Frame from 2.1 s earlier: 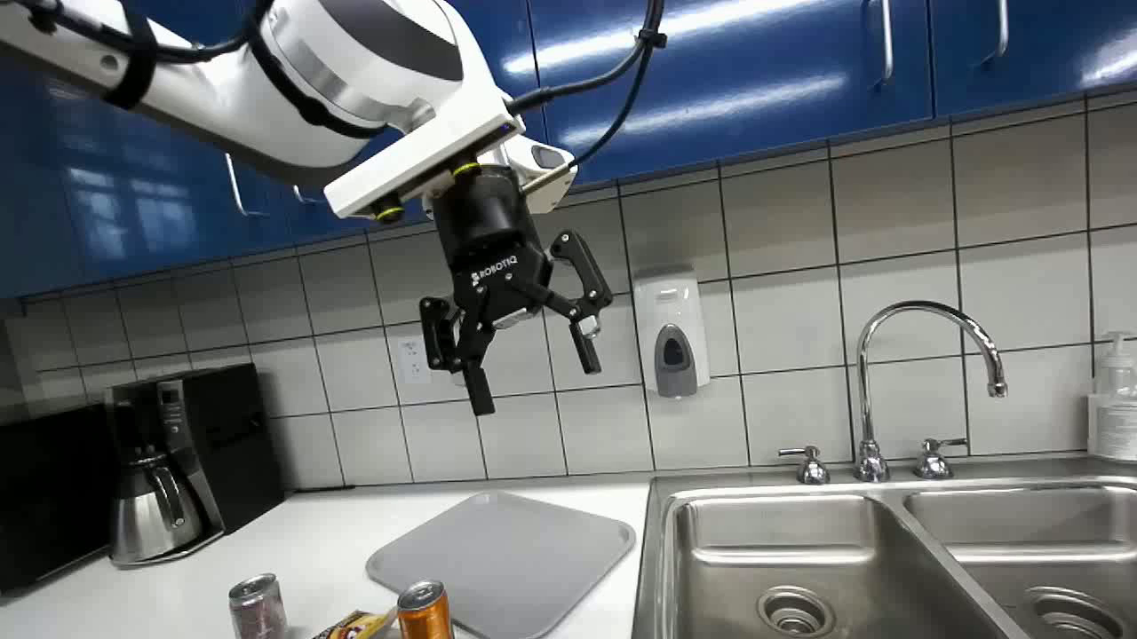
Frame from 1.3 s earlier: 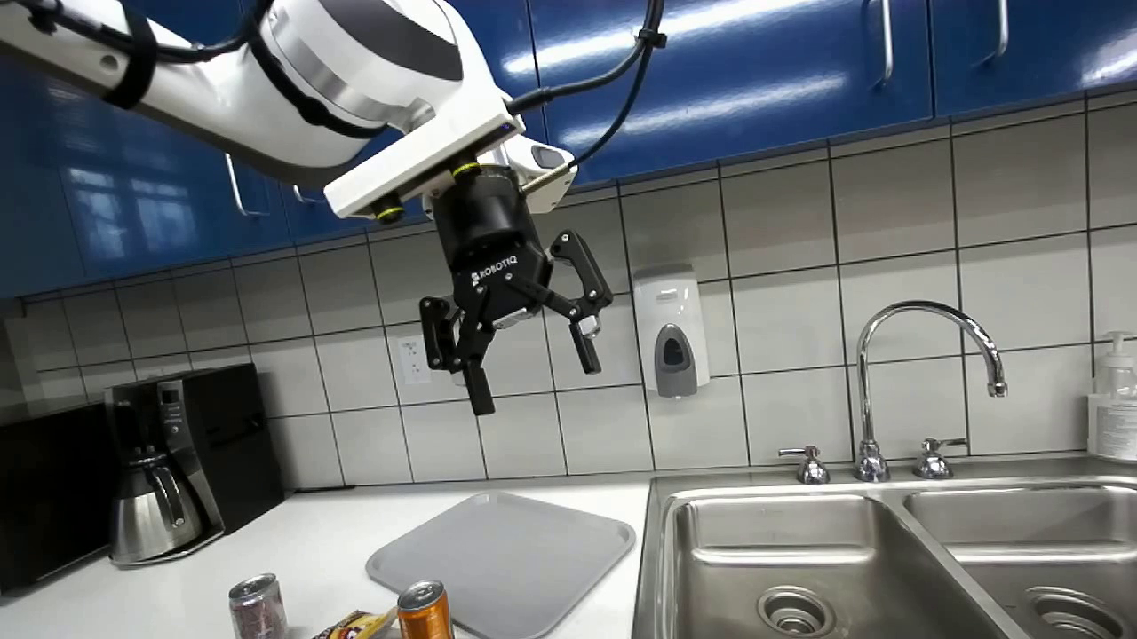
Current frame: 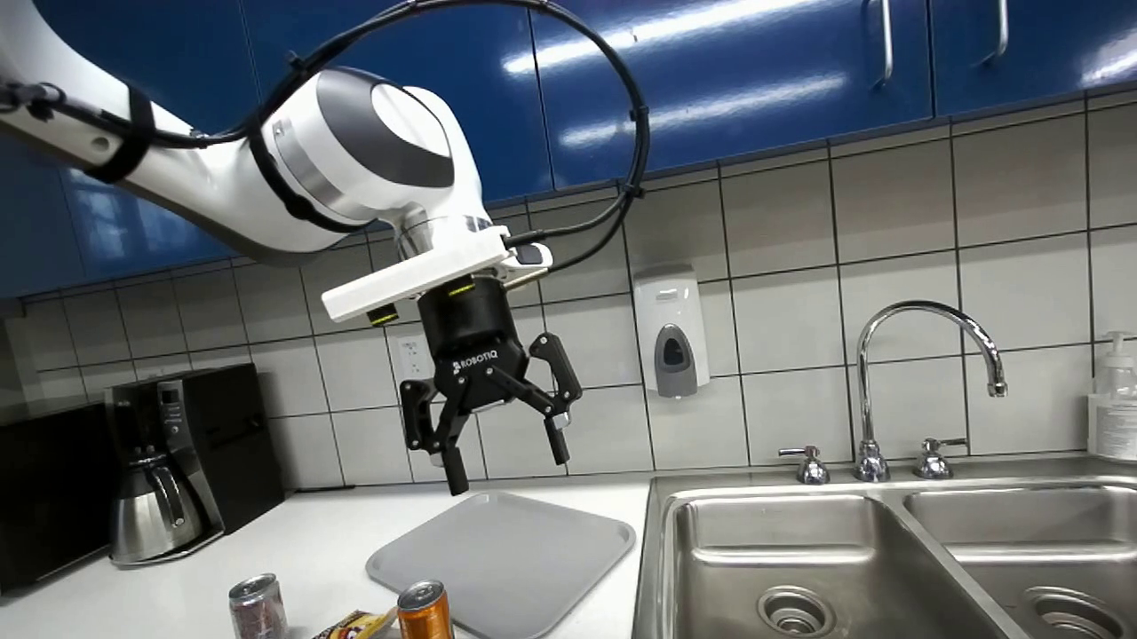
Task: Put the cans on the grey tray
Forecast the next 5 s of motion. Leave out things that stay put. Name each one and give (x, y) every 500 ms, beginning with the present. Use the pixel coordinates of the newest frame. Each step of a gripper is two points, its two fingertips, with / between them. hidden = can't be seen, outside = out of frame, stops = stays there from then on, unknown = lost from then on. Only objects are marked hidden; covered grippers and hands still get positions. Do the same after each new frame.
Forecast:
gripper: (564, 463)/(468, 493) (539, 483)/(445, 507) (505, 513)/(414, 533) (475, 537)/(386, 560) (455, 566)/(368, 595) (447, 589)/(363, 619) (449, 619)/outside (454, 619)/outside (461, 621)/outside (466, 621)/outside (457, 631)/outside

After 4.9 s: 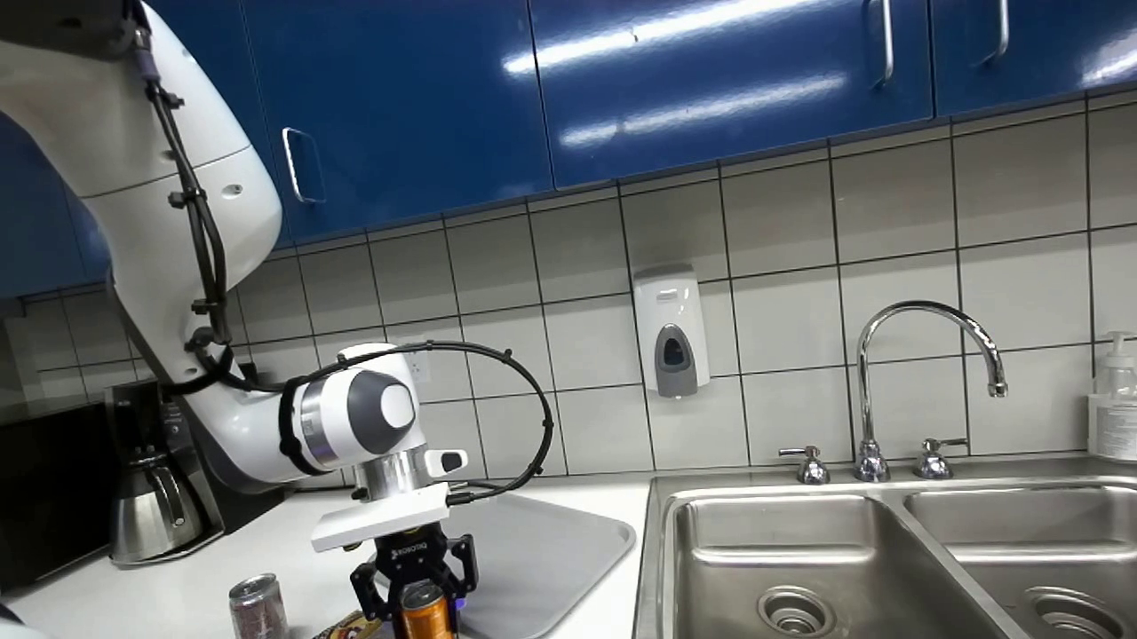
orange soda can: (428, 627) (428, 623) (430, 602) (442, 584) (457, 573) (468, 567) (482, 569) (496, 570) (505, 572) stops
gripper: (457, 631)/outside (456, 629)/outside (454, 600)/(407, 617) (466, 582)/(420, 597) (481, 568)/(436, 582) (492, 563)/(450, 576) (516, 570)/(476, 583) (524, 571)/(486, 583) (531, 561)/(478, 577) (534, 548)/(478, 565) (531, 517)/(477, 533)

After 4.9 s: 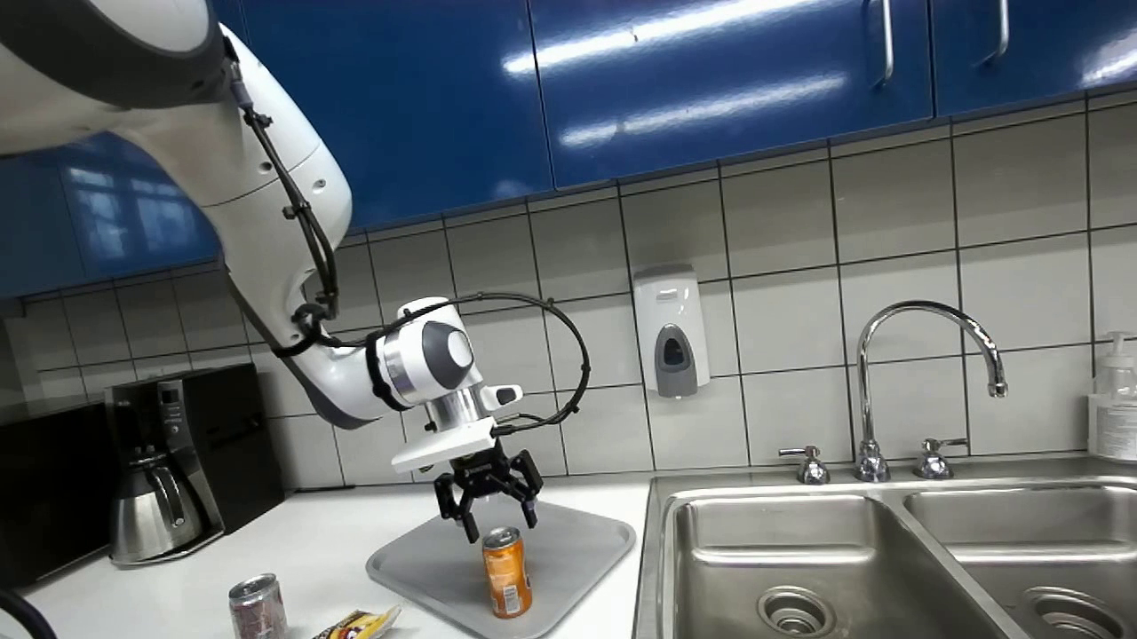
gripper: (532, 526)/(478, 542) (517, 506)/(462, 521) (484, 506)/(426, 521) (447, 503)/(384, 522) (442, 504)/(378, 523) (415, 492)/(353, 515) (379, 481)/(317, 506) (352, 493)/(288, 519) (328, 508)/(263, 534) (309, 515)/(243, 540) (285, 529)/(214, 554)

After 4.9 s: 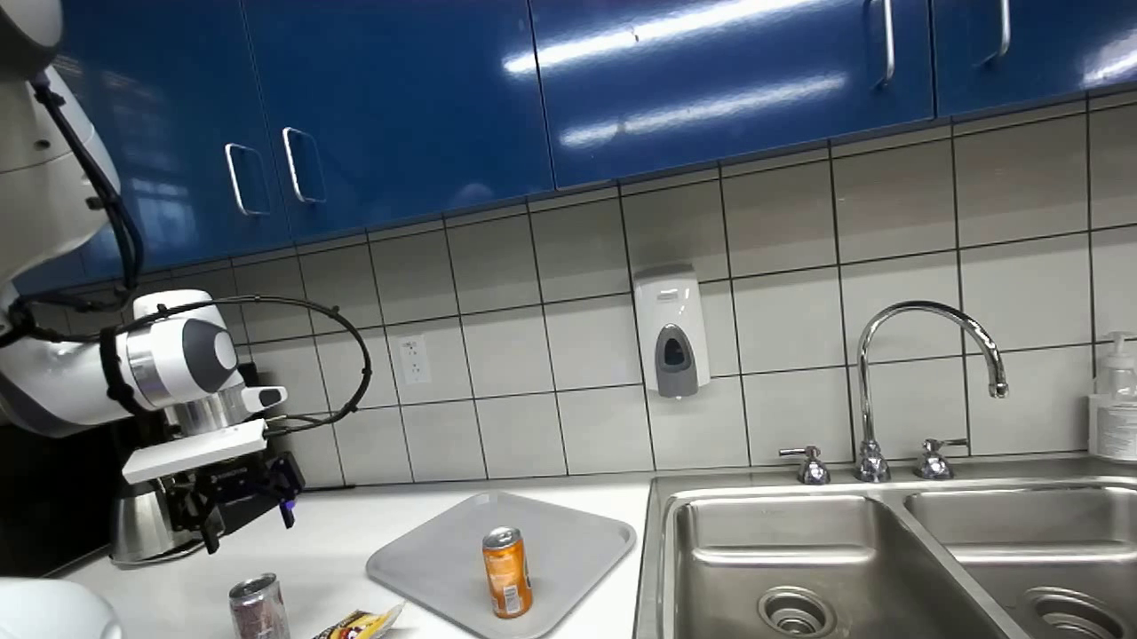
silver soda can: (259, 618) (259, 618) (259, 618) (259, 618) (259, 618) (258, 618) (256, 618) (257, 609) (265, 588) (292, 559) (330, 542)
gripper: (290, 524)/(220, 548) (282, 546)/(209, 573) (280, 566)/(204, 594) (282, 577)/(207, 605) (287, 587)/(212, 615) (287, 597)/(211, 625) (279, 608)/(227, 628) (280, 607)/(230, 626) (287, 572)/(240, 590) (311, 547)/(266, 566) (352, 529)/(311, 548)

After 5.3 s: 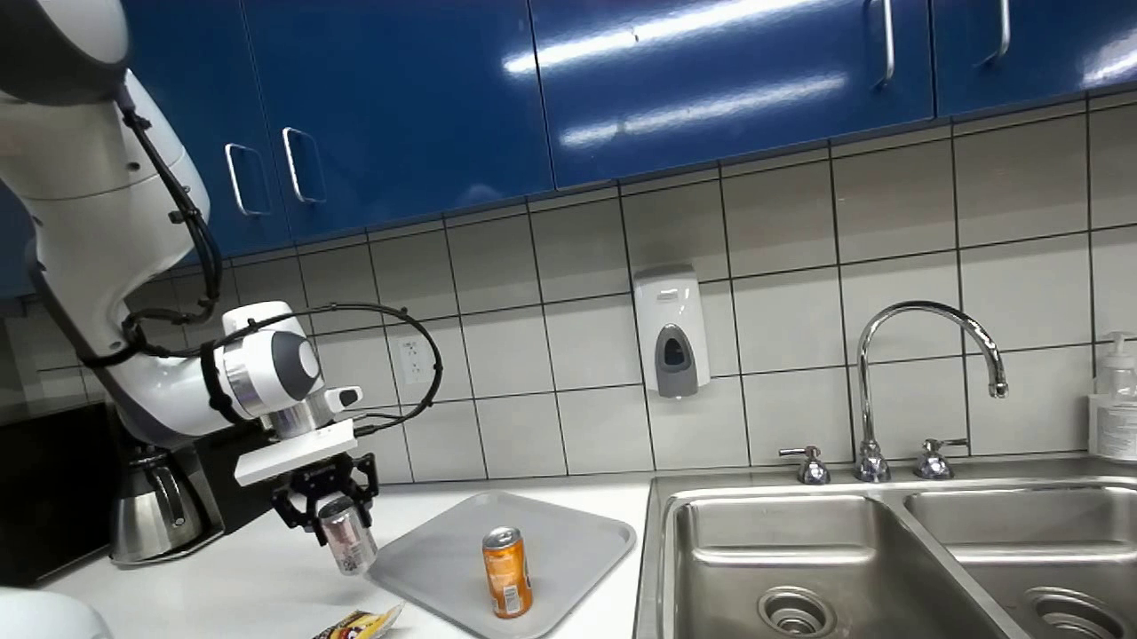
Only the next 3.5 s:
silver soda can: (348, 536) (374, 538) (399, 541) (423, 543) (429, 544) stops
gripper: (367, 524)/(327, 542) (401, 519)/(364, 535) (425, 524)/(389, 539) (440, 531)/(405, 546) (454, 517)/(402, 538) (457, 505)/(407, 525) (459, 475)/(411, 496) (455, 449)/(407, 472)

